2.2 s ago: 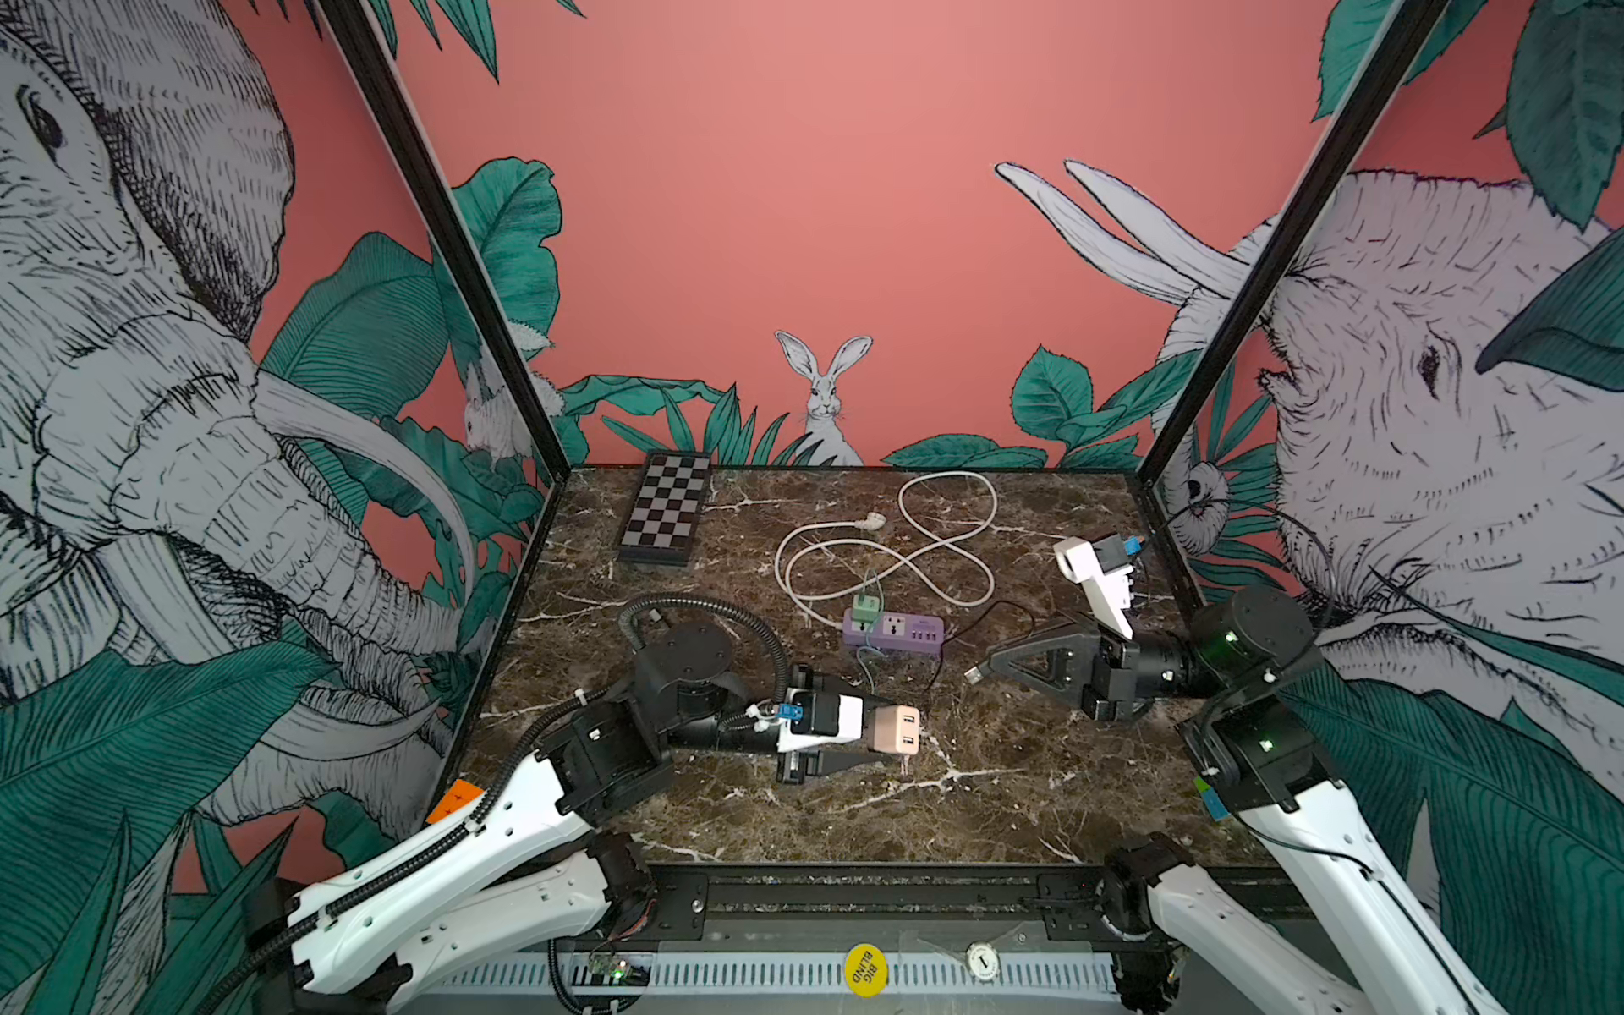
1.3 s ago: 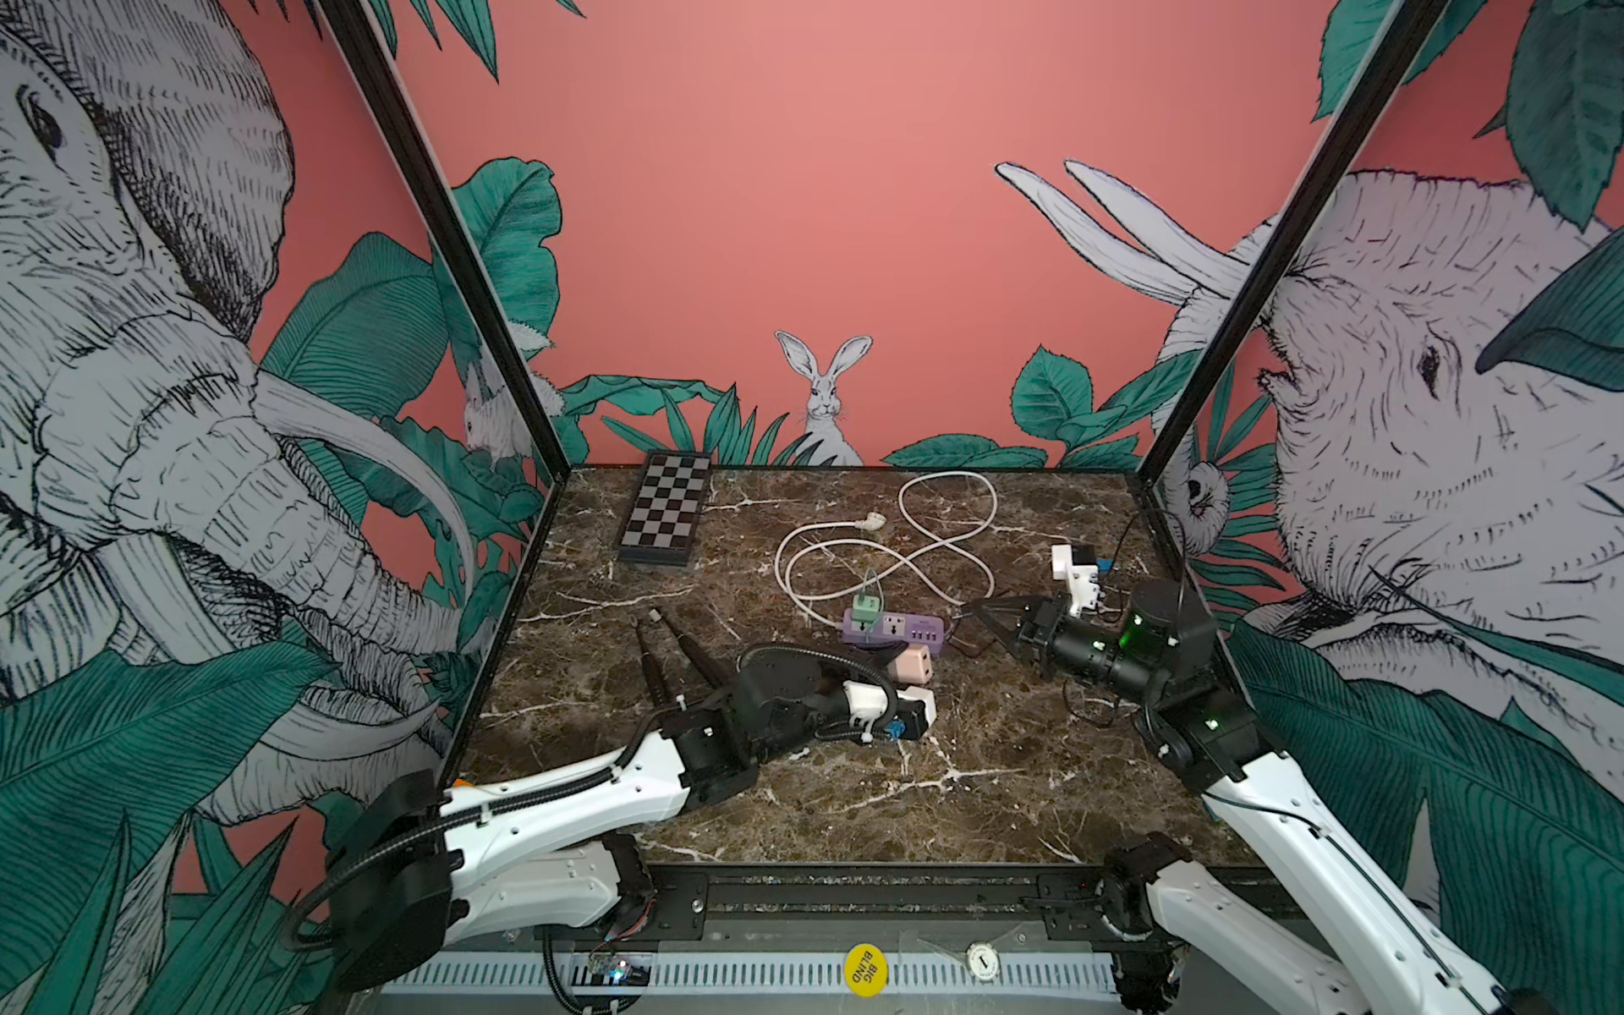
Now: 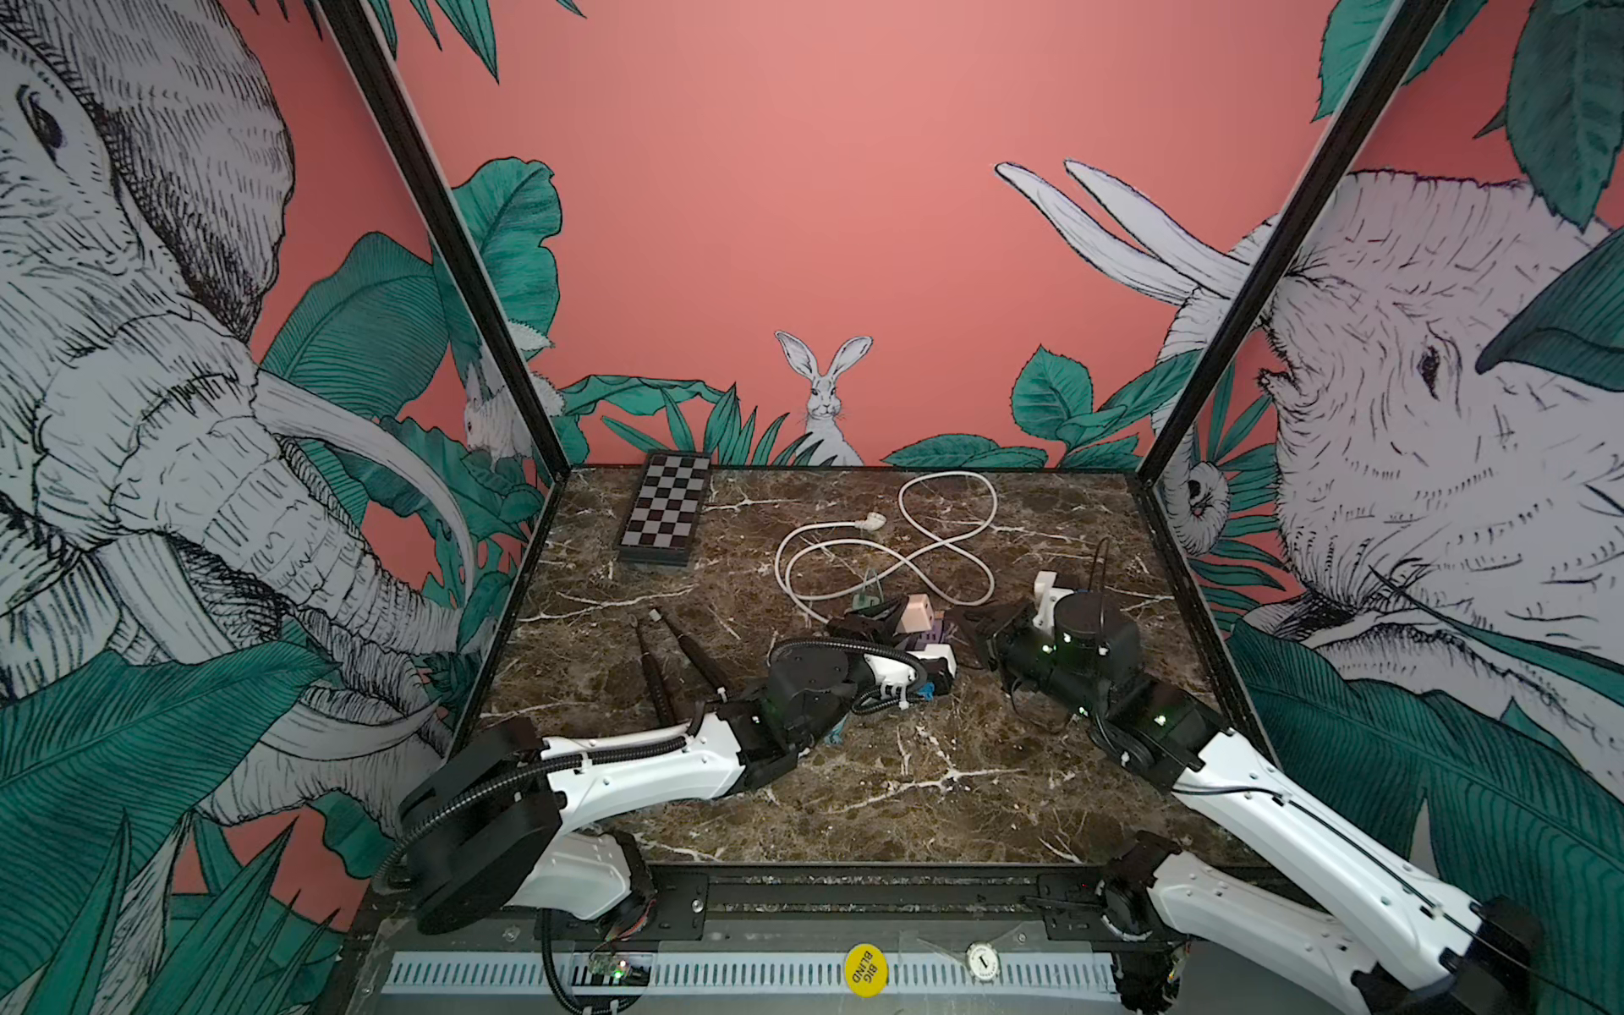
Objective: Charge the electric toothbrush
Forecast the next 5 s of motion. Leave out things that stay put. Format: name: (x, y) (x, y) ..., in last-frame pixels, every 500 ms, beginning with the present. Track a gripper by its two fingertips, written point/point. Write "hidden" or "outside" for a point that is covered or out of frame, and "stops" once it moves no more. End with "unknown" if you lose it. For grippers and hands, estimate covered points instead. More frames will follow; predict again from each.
robot's left gripper: (907, 601)/(916, 626) (907, 601)/(915, 626) (907, 604)/(915, 628) (904, 603)/(912, 627) (904, 603)/(912, 627) (901, 604)/(908, 628) (892, 601)/(899, 625) (907, 601)/(918, 625) (891, 597)/(906, 626) (905, 625)/(915, 656) (908, 629)/(917, 660)
robot's right gripper: (952, 611)/(952, 611) (948, 608)/(949, 608) (946, 613)/(946, 613) (943, 613)/(943, 613) (943, 616)/(943, 616) (932, 617)/(932, 617) (919, 613)/(919, 613) (979, 611)/(990, 640) (998, 608)/(1038, 607) (941, 636)/(975, 613) (905, 654)/(931, 633)

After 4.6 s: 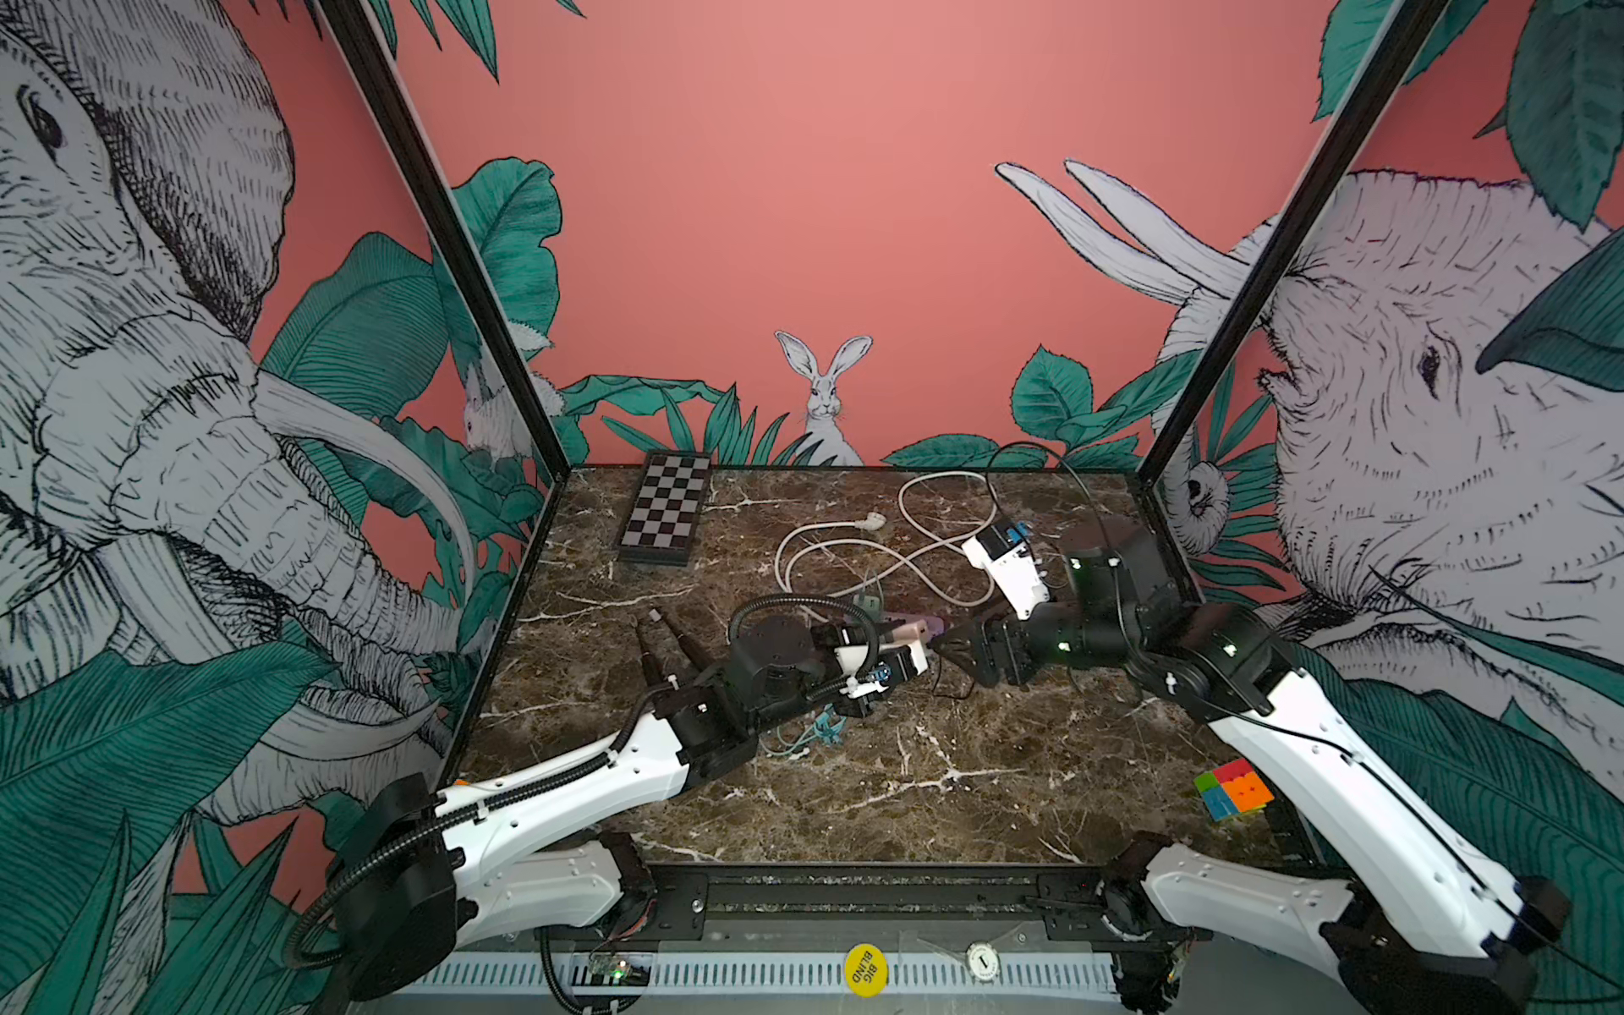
black charging cable: (957, 660) (954, 665) (957, 660) (957, 660) (957, 642) (964, 619) stops
robot's left gripper: (904, 627)/(914, 658) (906, 626)/(915, 657) (905, 624)/(916, 654) (903, 617)/(918, 665) (781, 571)/(840, 634) (710, 580)/(781, 623) stops
robot's right gripper: (932, 642)/(964, 618) (905, 655)/(930, 636) (897, 646)/(908, 638) (900, 642)/(908, 637) (936, 602)/(946, 592) (947, 586)/(953, 575) (908, 610)/(909, 598) (896, 611)/(897, 599) stops

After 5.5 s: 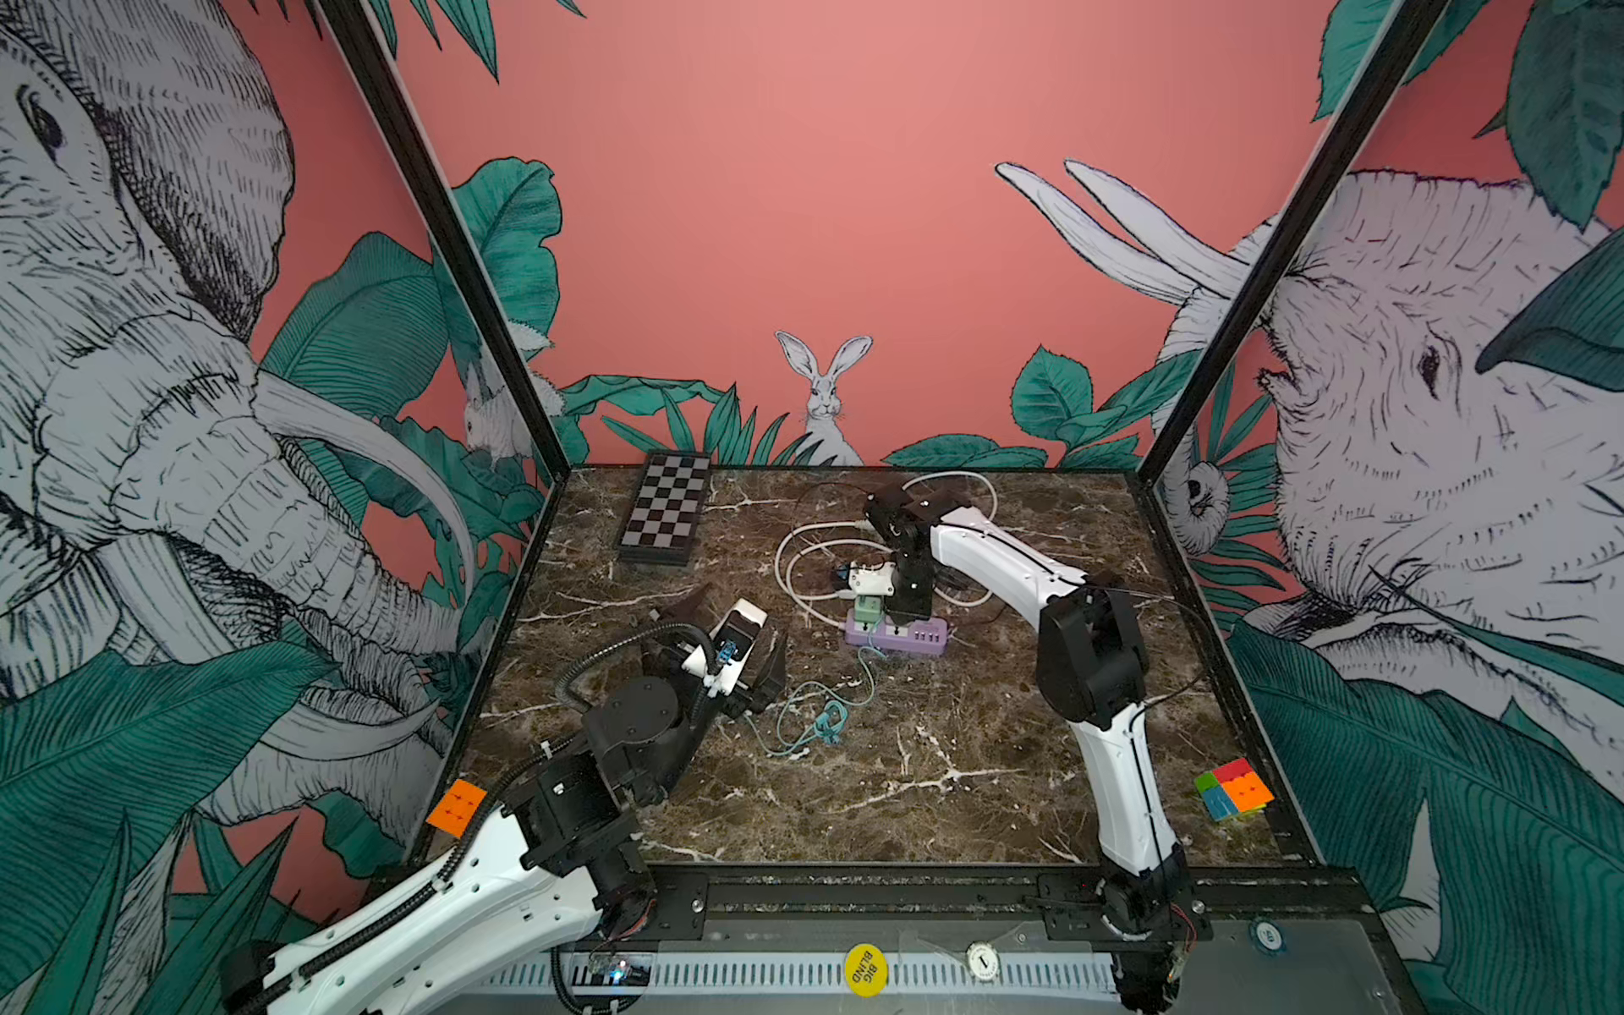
robot's left gripper: (714, 587)/(783, 631) (717, 588)/(785, 631) (723, 592)/(789, 635) (661, 603)/(736, 601) (620, 701)/(681, 667) (616, 716)/(675, 679) (619, 714)/(677, 678) (619, 717)/(678, 681) (619, 719)/(677, 683) (613, 737)/(671, 701) (621, 740)/(667, 706)
robot's right gripper: (898, 621)/(900, 610) (888, 617)/(897, 583) (906, 519)/(955, 482) (986, 543)/(1041, 564) (986, 597)/(1016, 618) (996, 579)/(1016, 592) (998, 600)/(1012, 610) (1001, 602)/(1007, 606) (1001, 604)/(1001, 604) (1022, 537)/(1022, 537) (1027, 523)/(1027, 523)

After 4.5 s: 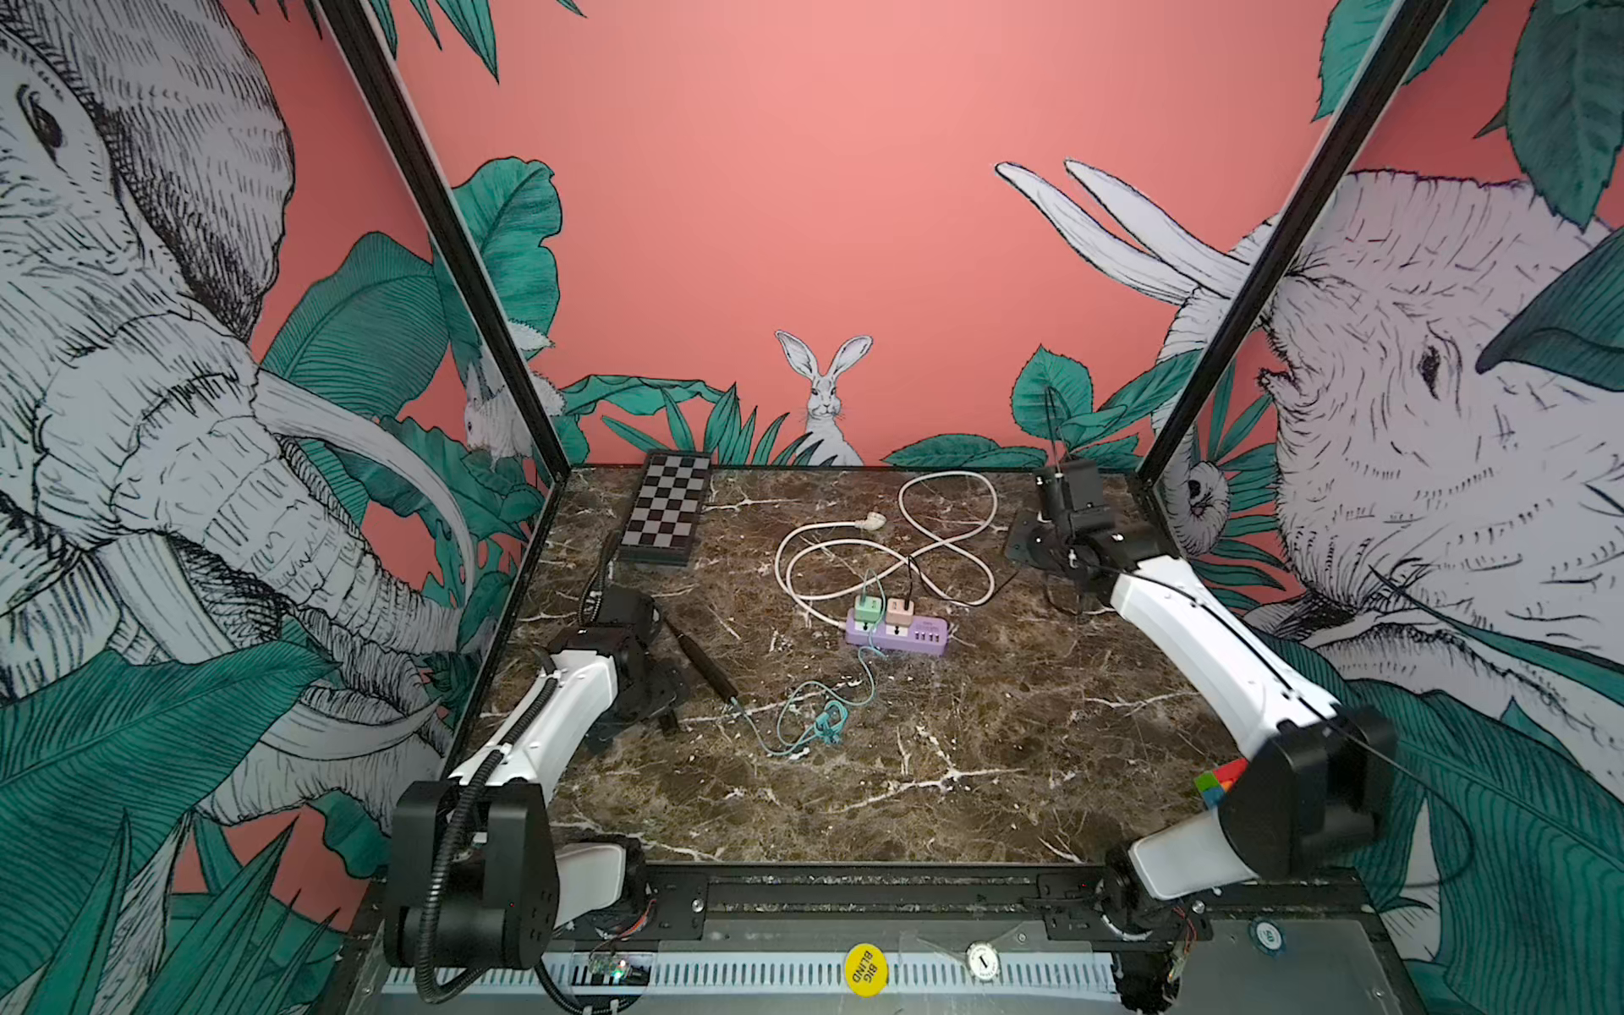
dark electric toothbrush: (655, 678) (650, 678) (647, 674) (647, 673) (652, 667) (657, 667) (708, 573) (752, 558) (796, 543) (840, 528) (840, 528)
black charging cable: (969, 591) (972, 591) (966, 599) (952, 613) (944, 627) (939, 632) (941, 634) (946, 637) stops
robot's left gripper: (613, 737)/(671, 701) (621, 740)/(667, 706) (635, 725)/(669, 699) (639, 702)/(660, 687) (650, 693)/(662, 686) (659, 697)/(670, 689) (711, 595)/(721, 586) (807, 555)/(815, 547) (845, 559)/(853, 550) stops
robot's right gripper: (1022, 537)/(1022, 537) (1027, 523)/(1027, 523) (986, 537)/(986, 537) (948, 586)/(948, 585) (930, 619)/(930, 619) (919, 634)/(919, 634) (906, 644)/(906, 643) (875, 643)/(875, 643) (865, 631)/(865, 631) (867, 619)/(867, 619) (868, 614)/(868, 614)

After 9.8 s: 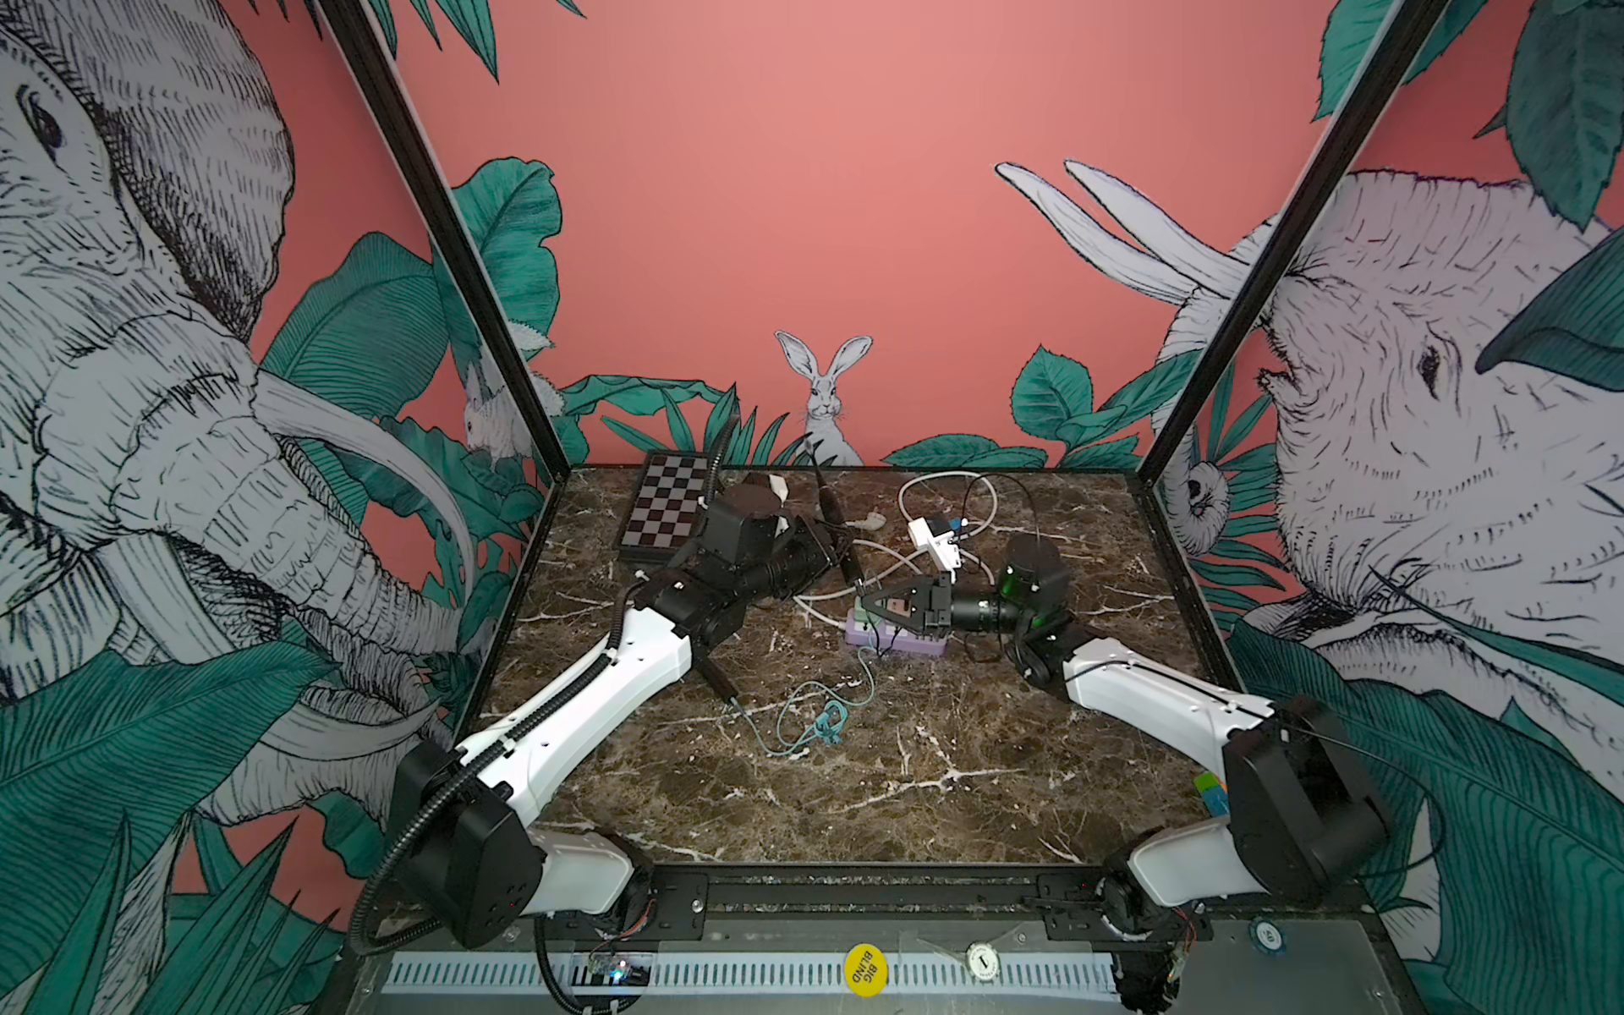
dark electric toothbrush: (832, 518) (834, 516) (836, 516) (837, 520) (830, 529) (794, 552) (749, 579) stops
black charging cable: (944, 634) (939, 634) (922, 636) (894, 650) (880, 672) (885, 686) (896, 695) stops
robot's left gripper: (844, 545)/(853, 537) (844, 544)/(852, 536) (847, 545)/(856, 537) (846, 545)/(855, 537) (845, 553)/(853, 545) (778, 586)/(787, 578) (756, 601)/(766, 593) stops
robot's right gripper: (865, 604)/(865, 604) (864, 602)/(864, 602) (865, 590)/(866, 591) (867, 589)/(867, 590) (869, 601)/(869, 601) (838, 732)/(850, 720) (808, 727)/(821, 713) (801, 727)/(813, 713) stops

